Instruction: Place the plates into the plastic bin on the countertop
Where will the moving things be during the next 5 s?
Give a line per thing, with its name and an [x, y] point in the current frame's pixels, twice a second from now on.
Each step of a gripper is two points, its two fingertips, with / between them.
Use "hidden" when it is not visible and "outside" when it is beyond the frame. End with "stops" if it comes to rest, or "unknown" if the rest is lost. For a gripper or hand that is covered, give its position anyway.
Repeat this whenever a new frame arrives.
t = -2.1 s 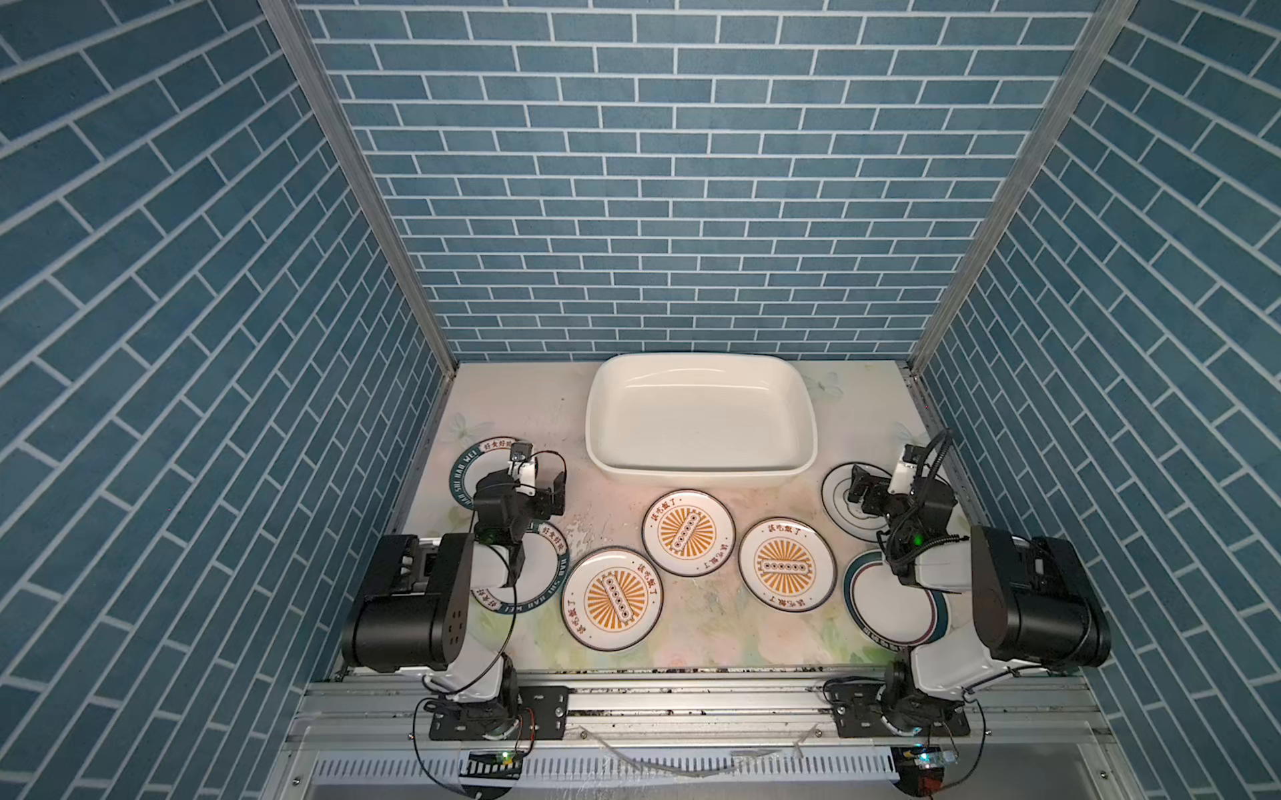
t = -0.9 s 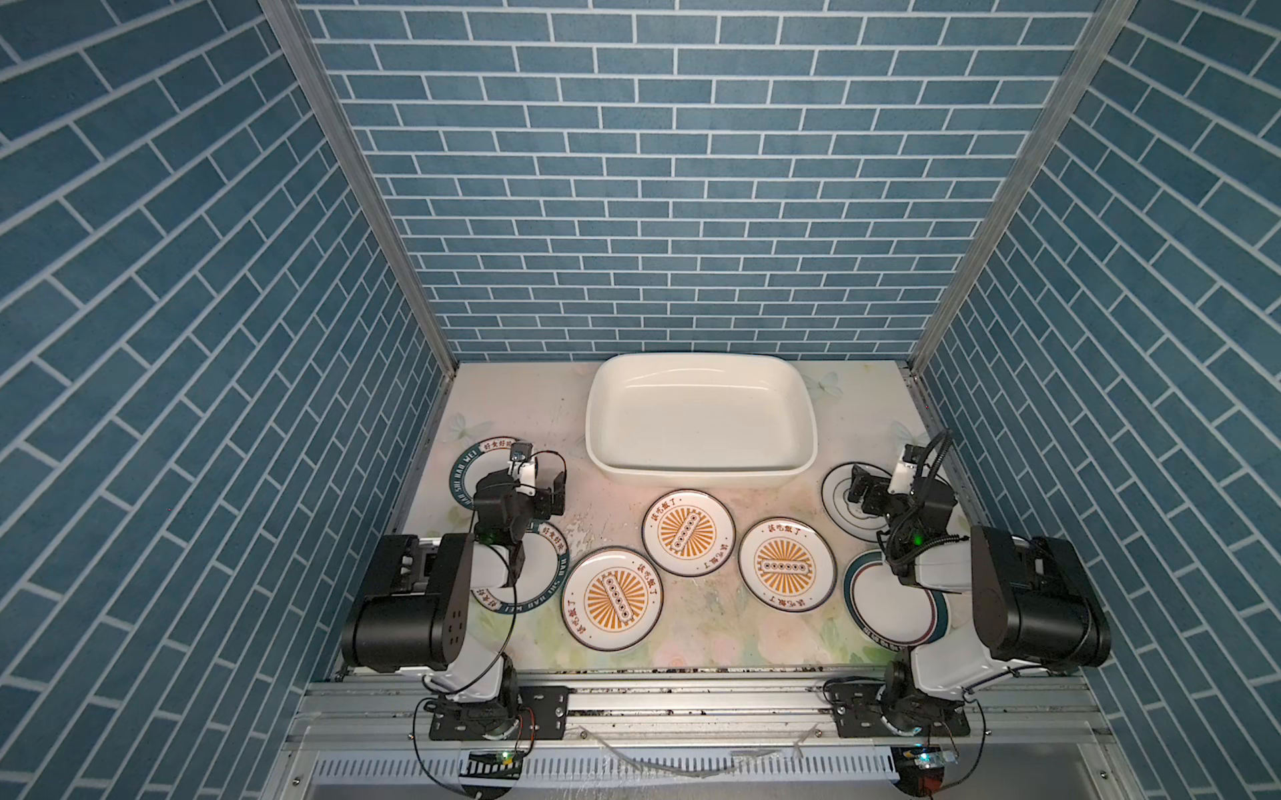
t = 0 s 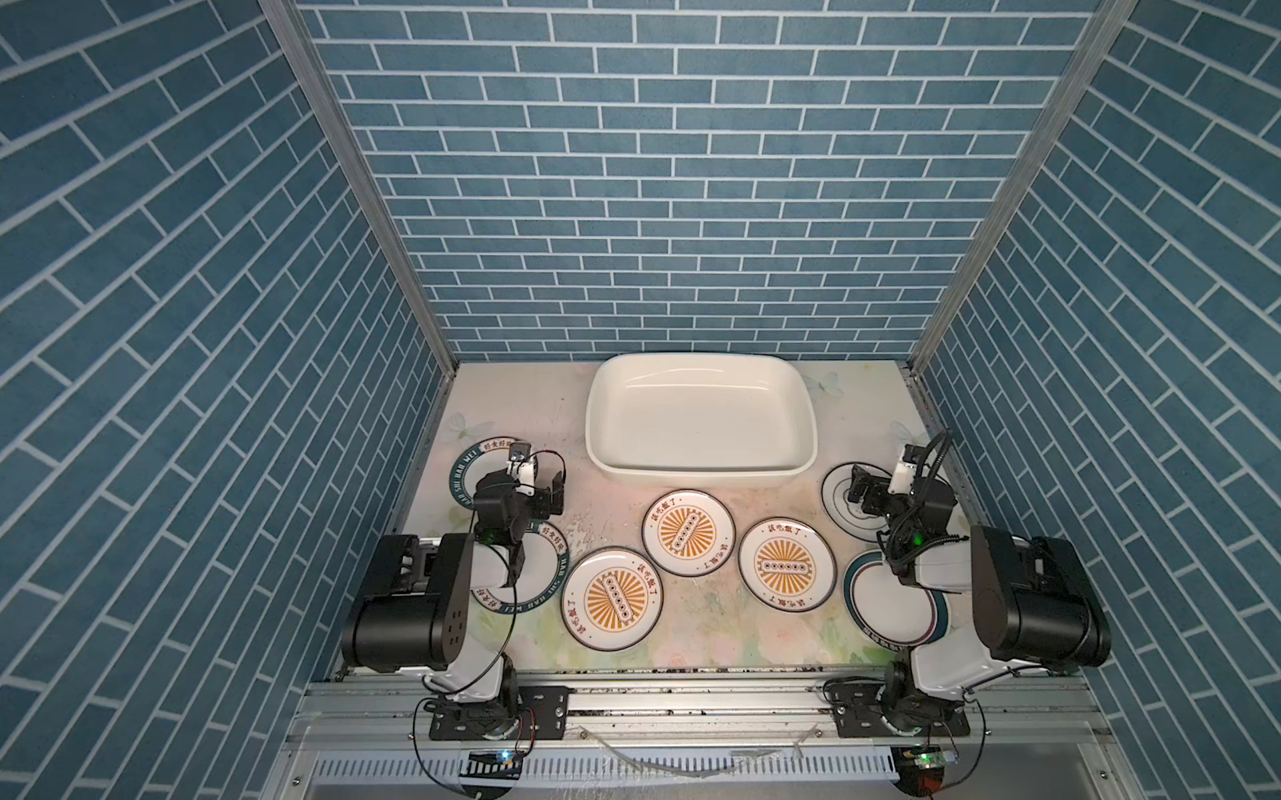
robot's left gripper: [512, 470]/[560, 475] [510, 465]/[558, 470] [500, 434]/[552, 442] [495, 419]/[550, 434] [510, 434]/[559, 456] [538, 440]/[580, 459] [543, 437]/[584, 455] stops
robot's right gripper: [856, 468]/[901, 476] [855, 468]/[900, 475] [875, 444]/[923, 457] [872, 452]/[908, 477] [874, 479]/[905, 506] [902, 513]/[925, 540] [902, 519]/[916, 541] [897, 519]/[906, 537] [894, 510]/[898, 521] [891, 508]/[894, 515] [887, 507]/[888, 508]

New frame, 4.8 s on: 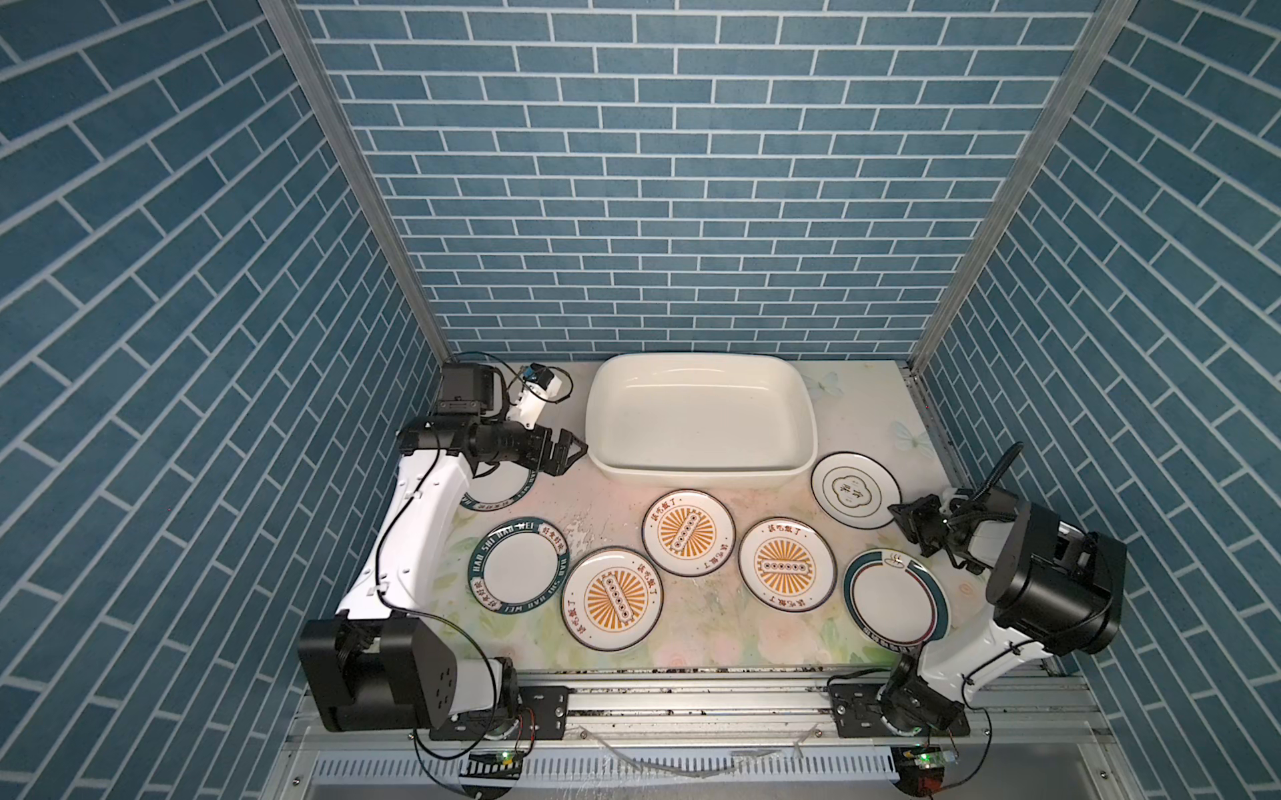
white plate with thin dark rings: [857, 490] [858, 480] [873, 473] [885, 466] [899, 445] [865, 417] [758, 389] [658, 398] [647, 413] stops
robot's left gripper: [544, 434]/[586, 449] [544, 434]/[586, 448] [544, 433]/[586, 446] [543, 431]/[586, 444] [544, 428]/[587, 441] [545, 415]/[588, 427] [546, 411]/[589, 422] stops
robot's right gripper: [889, 508]/[891, 513] [887, 505]/[888, 507] [906, 495]/[907, 497] [921, 493]/[922, 495] [937, 480]/[938, 481] [915, 426]/[916, 427] [791, 386]/[793, 387] [686, 399]/[687, 400] [678, 412]/[679, 413] stops

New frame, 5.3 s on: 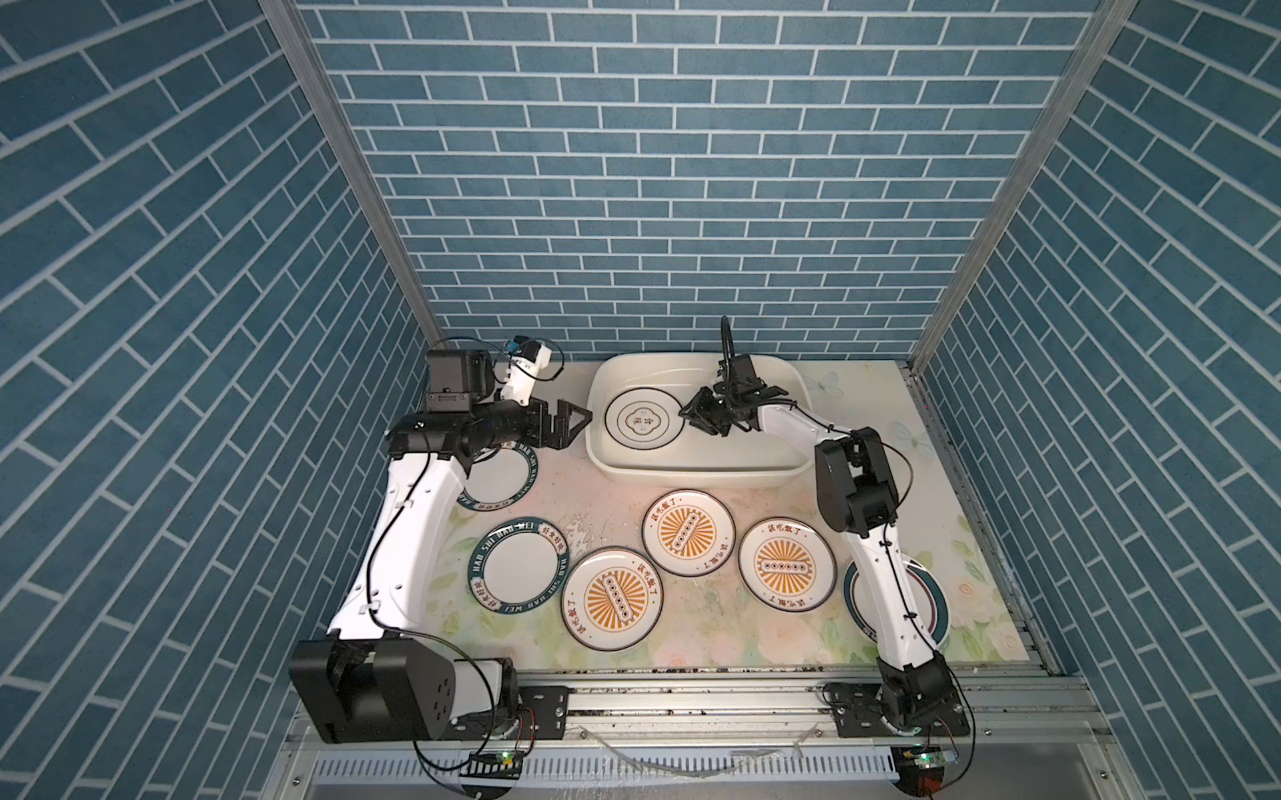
plate with green and red rim: [895, 600] [895, 600] [895, 600] [895, 600] [895, 600] [895, 600] [895, 600] [895, 600] [893, 597] [888, 582] [882, 556]
robot's right gripper: [680, 412]/[689, 420] [727, 377]/[743, 386] [847, 496]/[879, 519] [910, 572]/[948, 628] [928, 585]/[960, 644] [913, 599]/[932, 656] [924, 605]/[941, 663] [923, 610]/[941, 667] [913, 597]/[929, 654] [910, 582]/[923, 637] [910, 547]/[920, 598]

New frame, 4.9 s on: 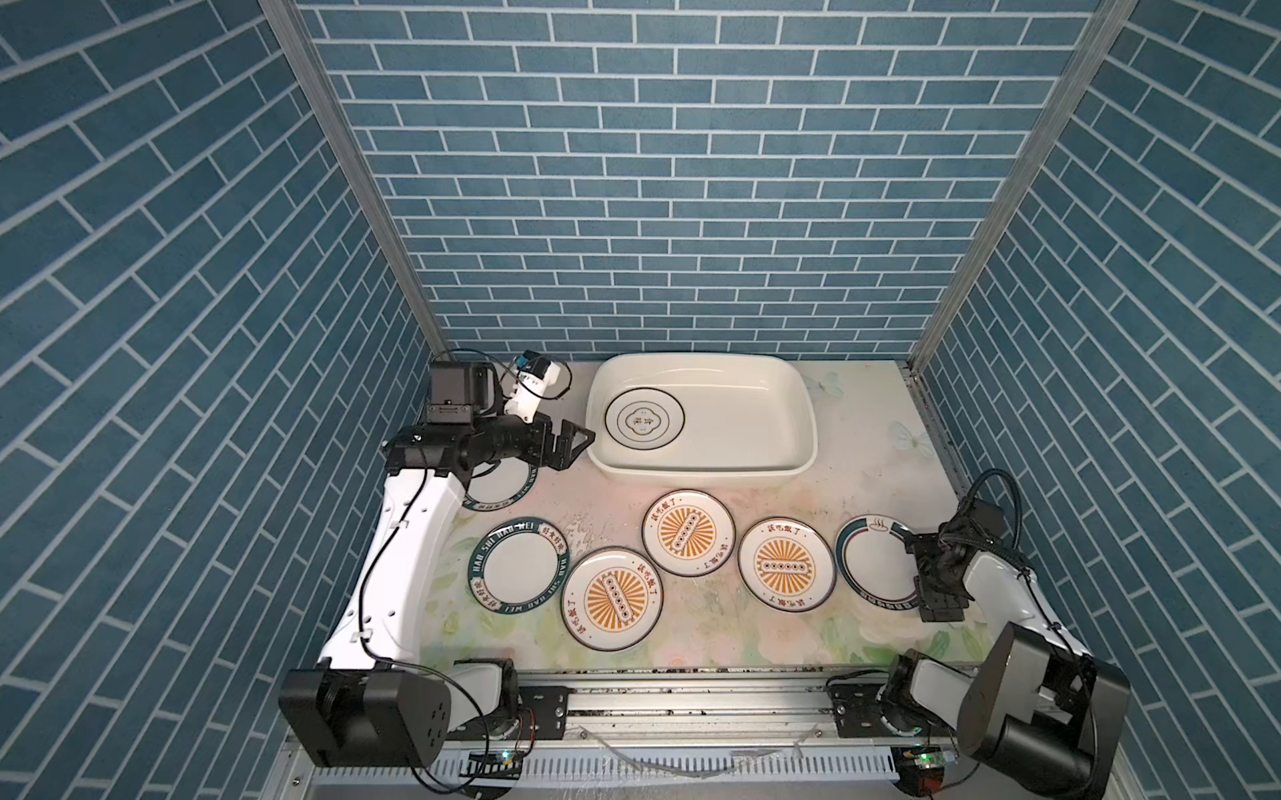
plate with green and red rim: [885, 562] [872, 534] [865, 524] [865, 524] [862, 520] [859, 514] [857, 507] [858, 503] [869, 494] [883, 478] [892, 465]
robot's right gripper: [910, 555]/[921, 607] [906, 521]/[915, 565] [898, 517]/[908, 558] [884, 540]/[893, 571] [879, 542]/[884, 564] [877, 543]/[880, 555] [873, 543]/[874, 546] [878, 537]/[878, 539] [890, 522]/[890, 524] [905, 515]/[906, 517] [922, 494]/[922, 496]

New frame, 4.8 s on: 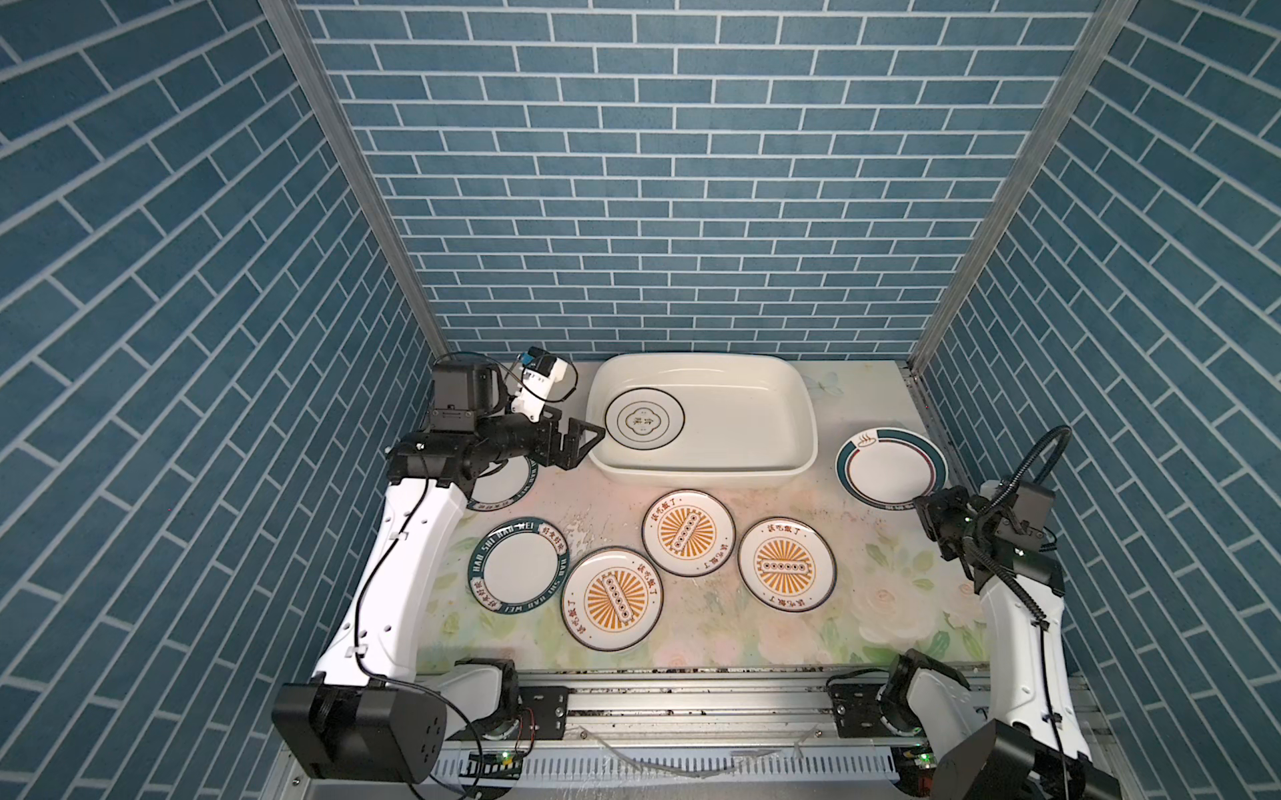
plate with green and red rim: [891, 468] [895, 460] [881, 440] [811, 404] [729, 385] [664, 394] [653, 404] [648, 414] stops
robot's right gripper: [917, 500]/[918, 501] [921, 491]/[922, 493] [908, 469]/[909, 471] [853, 423]/[854, 424] [753, 393]/[754, 394] [691, 400]/[692, 401] [681, 415]/[682, 416] [677, 423]/[678, 424] stops

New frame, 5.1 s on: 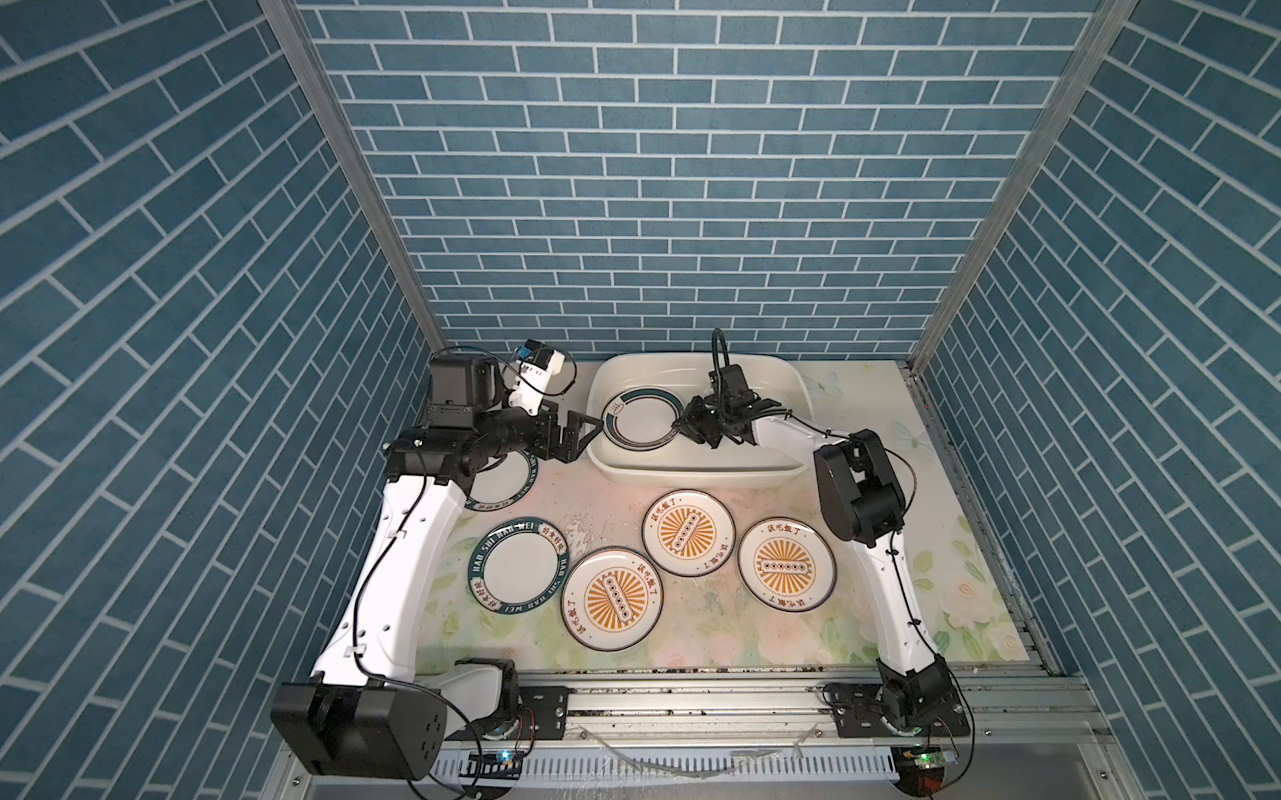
robot's left gripper: [559, 407]/[601, 424] [559, 407]/[601, 424] [559, 407]/[601, 424] [558, 407]/[601, 425] [557, 407]/[600, 425] [555, 408]/[599, 428] [559, 414]/[601, 435] [568, 420]/[608, 443] [574, 423]/[613, 446] stops
robot's right gripper: [670, 425]/[674, 428] [671, 428]/[678, 435] [673, 425]/[682, 432] [703, 388]/[718, 394] [768, 391]/[791, 399] [831, 415]/[874, 439] [855, 494]/[890, 517] [834, 571]/[860, 597] [822, 594]/[841, 619] [816, 585]/[830, 608] [814, 576]/[824, 595]

